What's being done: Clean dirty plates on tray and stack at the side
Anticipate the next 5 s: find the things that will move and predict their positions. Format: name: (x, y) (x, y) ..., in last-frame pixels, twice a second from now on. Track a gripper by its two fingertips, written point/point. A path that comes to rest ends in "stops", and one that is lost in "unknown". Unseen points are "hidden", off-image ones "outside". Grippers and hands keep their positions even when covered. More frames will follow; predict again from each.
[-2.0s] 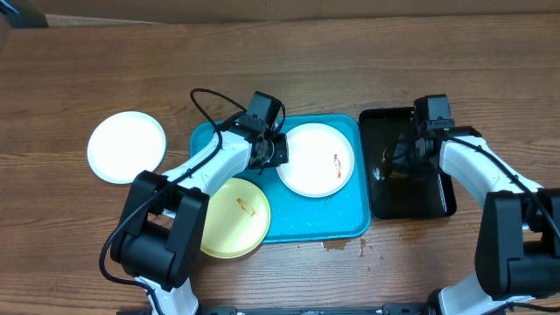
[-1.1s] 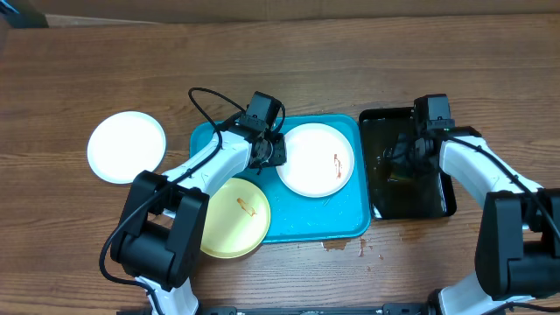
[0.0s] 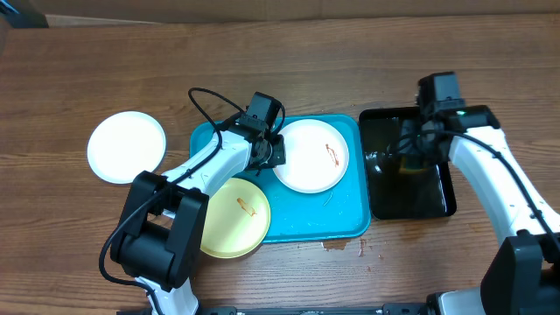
green and yellow sponge: (412, 158) (403, 157) (384, 151) (348, 153) (339, 159) (325, 164) (346, 152) (385, 152) (405, 160) stops
robot's right gripper: (411, 146)/(411, 146) (405, 148)/(405, 148) (389, 136)/(389, 136) (347, 142)/(348, 142) (337, 153)/(337, 153) (322, 160)/(322, 160) (324, 139)/(324, 139) (398, 140)/(399, 140) (396, 149)/(412, 151) (449, 98)/(488, 116) (471, 101)/(509, 123)

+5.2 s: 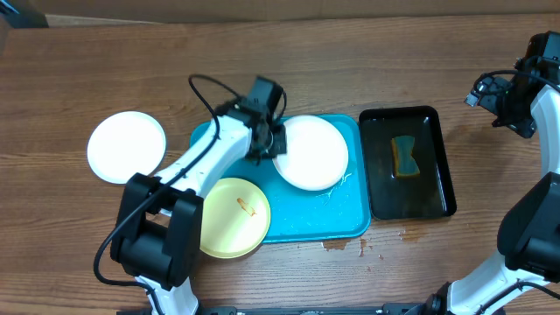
white plate: (310, 152) (333, 112) (390, 135) (405, 128) (395, 124) (284, 132) (172, 140) (128, 145) stops
robot's left gripper: (272, 151)/(272, 151) (293, 107)/(293, 107) (354, 119)/(355, 119) (391, 108)/(391, 108) (382, 115)/(382, 115) (277, 99)/(278, 99) (114, 148)/(114, 148) (90, 176)/(103, 157) (141, 186)/(158, 166) (194, 191)/(219, 183) (195, 246)/(212, 238)

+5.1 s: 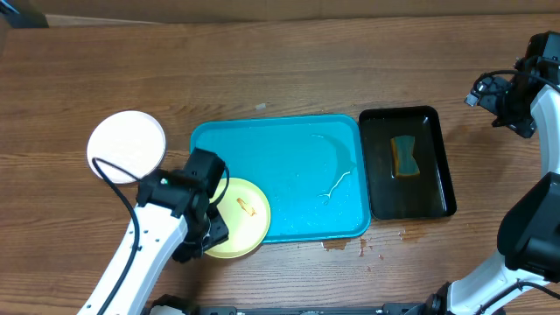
yellow plate: (229, 218) (229, 218) (229, 219) (246, 199) (263, 180) (267, 176) (267, 176) (272, 169) stops
robot's left gripper: (192, 252)/(214, 240) (198, 257)/(212, 243) (206, 260)/(212, 253) (215, 216)/(215, 216) (224, 206)/(244, 195) (210, 181)/(236, 170) (223, 189)/(235, 185) (233, 176)/(235, 175) stops
robot's right gripper: (471, 101)/(509, 123) (471, 101)/(509, 123) (471, 101)/(509, 123) (471, 101)/(509, 123) (471, 101)/(509, 123) (471, 101)/(509, 123) (471, 101)/(509, 123) (471, 101)/(509, 123) (471, 100)/(509, 122) (415, 116)/(448, 139) (402, 143)/(436, 153)

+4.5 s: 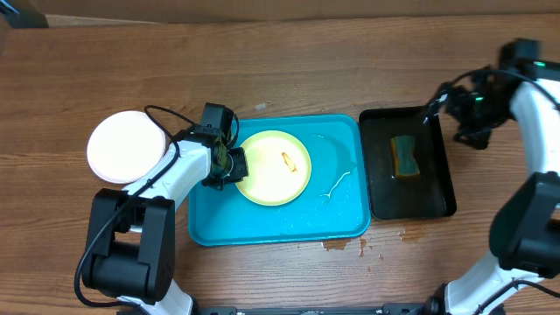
green and yellow sponge: (405, 157) (405, 157) (406, 159) (405, 159) (404, 158) (404, 155) (404, 155) (403, 158) (406, 158) (403, 162) (400, 169)
robot's left gripper: (232, 175)/(238, 174) (231, 175)/(238, 174) (231, 175)/(238, 174) (231, 175)/(238, 174) (231, 175)/(239, 174) (231, 175)/(239, 173) (230, 175)/(239, 173) (229, 176)/(240, 173) (229, 171)/(242, 168) (236, 174)/(239, 174) (230, 171)/(249, 167)
robot's right gripper: (415, 116)/(448, 139) (402, 143)/(436, 153) (394, 151)/(424, 159) (391, 151)/(421, 157) (390, 145)/(421, 151) (389, 137)/(420, 143) (389, 147)/(418, 153) (388, 156)/(416, 162) (404, 147)/(405, 148) (401, 155)/(404, 156) (398, 165)/(398, 165)

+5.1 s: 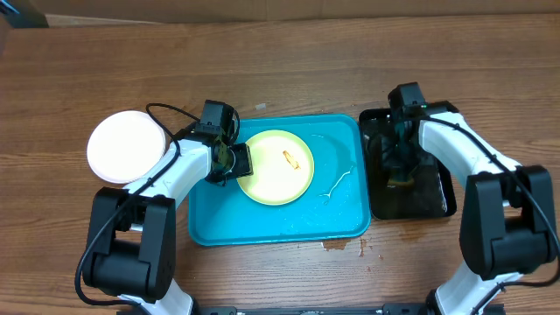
green and yellow sponge: (400, 171) (407, 160) (414, 155) (352, 134) (307, 138) (298, 164) (298, 164) (301, 164) (281, 167) (349, 143) (398, 156)
robot's right gripper: (400, 163)/(400, 163) (409, 149)/(409, 149) (418, 149)/(418, 149) (354, 113)/(354, 113) (304, 146)/(304, 146) (299, 157)/(300, 157) (294, 157)/(295, 157) (294, 159)/(294, 159) (275, 170)/(275, 170) (337, 133)/(337, 133) (402, 149)/(407, 150)

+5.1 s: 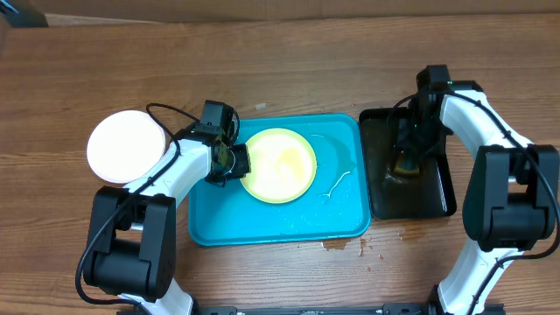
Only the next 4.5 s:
yellow plate: (278, 166) (278, 166) (278, 166) (278, 166) (281, 167) (283, 166) (284, 151) (318, 121) (376, 132) (403, 140)
robot's left gripper: (237, 171)/(242, 169) (236, 171)/(243, 169) (234, 171)/(245, 169) (233, 171)/(246, 168) (235, 171)/(245, 169) (246, 174)/(246, 174) (240, 147)/(240, 147) (280, 116)/(280, 116) (342, 121)/(342, 121) (361, 124)/(361, 124)
robot's right gripper: (395, 152)/(415, 156) (393, 145)/(415, 149) (393, 150)/(414, 154) (395, 158)/(416, 162) (406, 112)/(447, 122) (422, 112)/(462, 124) stops

